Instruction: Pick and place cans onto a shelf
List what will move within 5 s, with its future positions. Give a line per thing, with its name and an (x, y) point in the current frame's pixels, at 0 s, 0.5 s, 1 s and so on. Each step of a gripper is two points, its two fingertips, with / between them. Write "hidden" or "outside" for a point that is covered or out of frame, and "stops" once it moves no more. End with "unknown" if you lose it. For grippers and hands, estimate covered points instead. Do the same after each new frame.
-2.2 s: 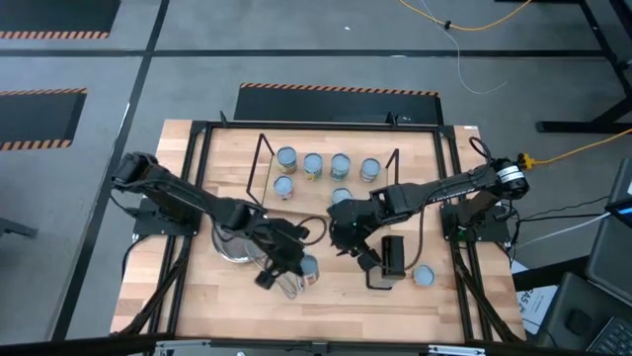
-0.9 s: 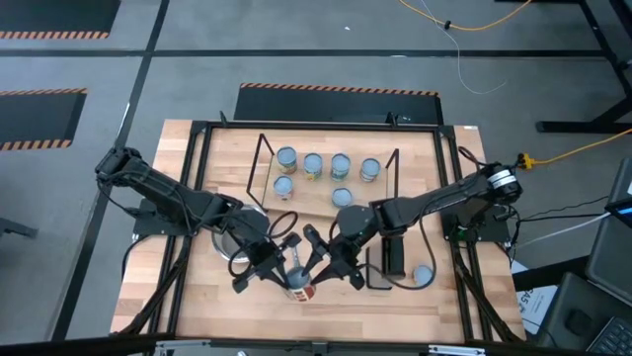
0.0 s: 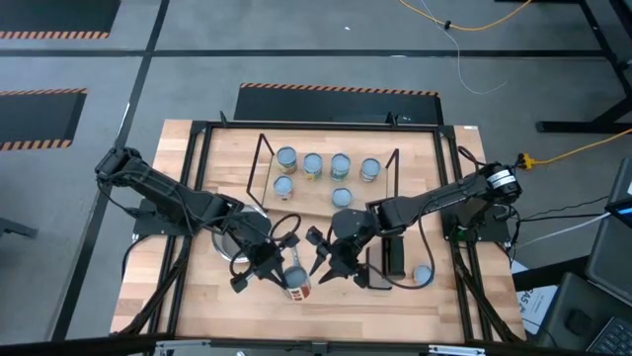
red and white labeled can: (297, 283) (312, 268) (318, 258) (319, 254) (318, 254) (318, 253) (318, 253) (317, 253) (315, 253) (310, 246) (309, 242)
robot's left gripper: (287, 287)/(286, 287) (304, 275)/(304, 275) (313, 265)/(313, 265) (315, 259)/(313, 263) (315, 260)/(311, 265) (289, 251)/(287, 256) (282, 256)/(280, 262) stops
robot's right gripper: (319, 284)/(310, 276) (351, 274)/(342, 267) (354, 273)/(345, 265) (353, 273)/(344, 265) (349, 273)/(340, 265) (321, 261)/(314, 251) (308, 247)/(304, 238) (311, 249)/(308, 241) (313, 247)/(311, 243) (311, 233)/(311, 233) (317, 233)/(317, 232)

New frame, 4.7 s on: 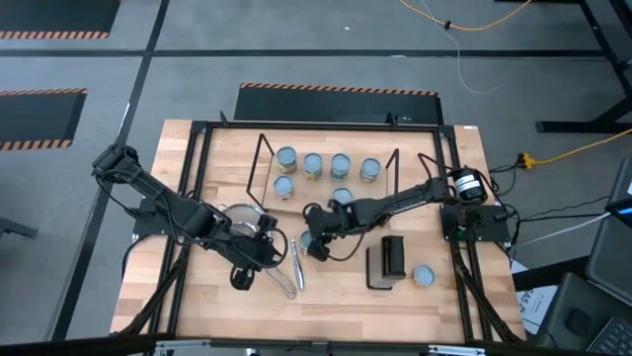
robot's left gripper: (282, 257)/(280, 262) (282, 257)/(280, 262) (282, 257)/(280, 262) (282, 257)/(280, 262) (283, 257)/(280, 262) (283, 257)/(280, 262) (286, 248)/(285, 254) (262, 247)/(261, 253) (266, 256)/(265, 262) stops
robot's right gripper: (313, 232)/(313, 232) (316, 233)/(317, 232) (315, 235)/(318, 230) (316, 243)/(315, 237) (321, 252)/(318, 246) (322, 247)/(318, 242) (319, 246)/(319, 246) (314, 244)/(313, 243) (305, 203)/(305, 202) (307, 195)/(307, 194) (307, 197)/(307, 196)

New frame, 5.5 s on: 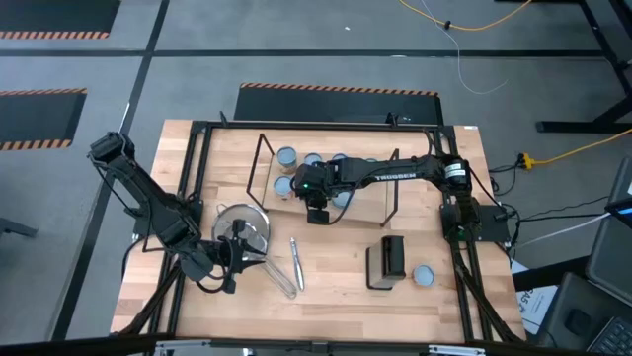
robot's right gripper: (308, 200)/(308, 196) (316, 204)/(316, 199) (344, 244)/(343, 237) (381, 286)/(381, 278) (414, 270)/(416, 263) (433, 286)/(435, 281) (422, 284)/(425, 281) (413, 274)/(417, 272) (414, 273)/(418, 271) (412, 274)/(416, 272) (421, 272)/(421, 271)

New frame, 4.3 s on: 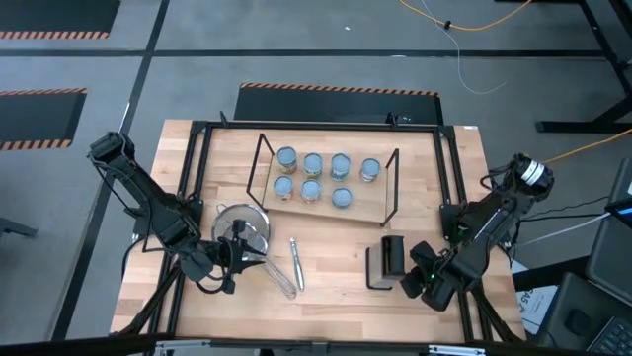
robot's right gripper: (412, 274)/(416, 272) (414, 274)/(415, 273) (435, 266)/(436, 265) (417, 236)/(417, 236) (381, 188)/(381, 188) (370, 203)/(370, 203) (367, 206)/(367, 206) (369, 208)/(369, 207) (369, 209)/(369, 206) (368, 208)/(368, 205) (358, 191)/(358, 187)

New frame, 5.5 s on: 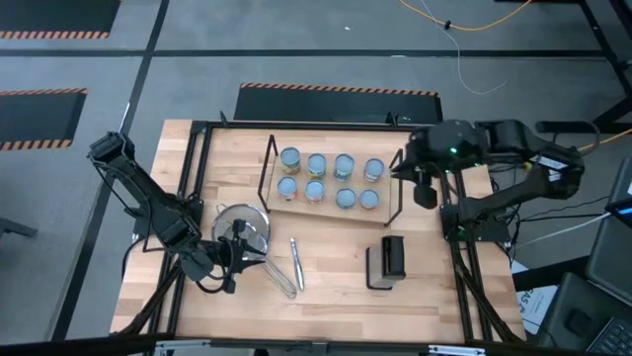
robot's left gripper: (267, 256)/(266, 261) (267, 256)/(266, 261) (267, 256)/(266, 261) (267, 256)/(266, 261) (267, 256)/(266, 261) (267, 256)/(266, 261) (268, 256)/(267, 262) (290, 219)/(290, 225) (260, 177)/(262, 183) (233, 180)/(234, 186) (240, 193)/(240, 198)
robot's right gripper: (391, 178)/(392, 173) (388, 196)/(388, 191) (396, 201)/(396, 197) (407, 205)/(406, 201) (407, 208)/(406, 204) (398, 212)/(397, 208) stops

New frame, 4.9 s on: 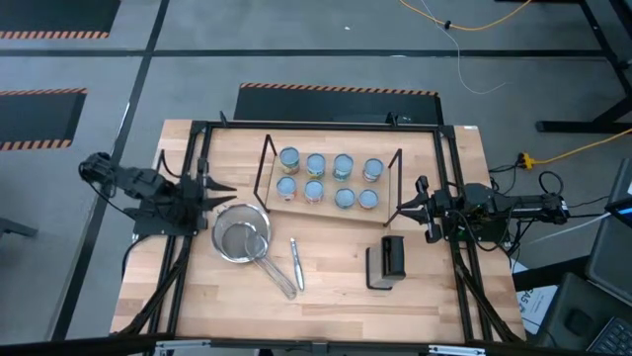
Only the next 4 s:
robot's left gripper: (237, 190)/(237, 195) (242, 195)/(243, 201) (246, 190)/(247, 195) (250, 185)/(251, 189) stops

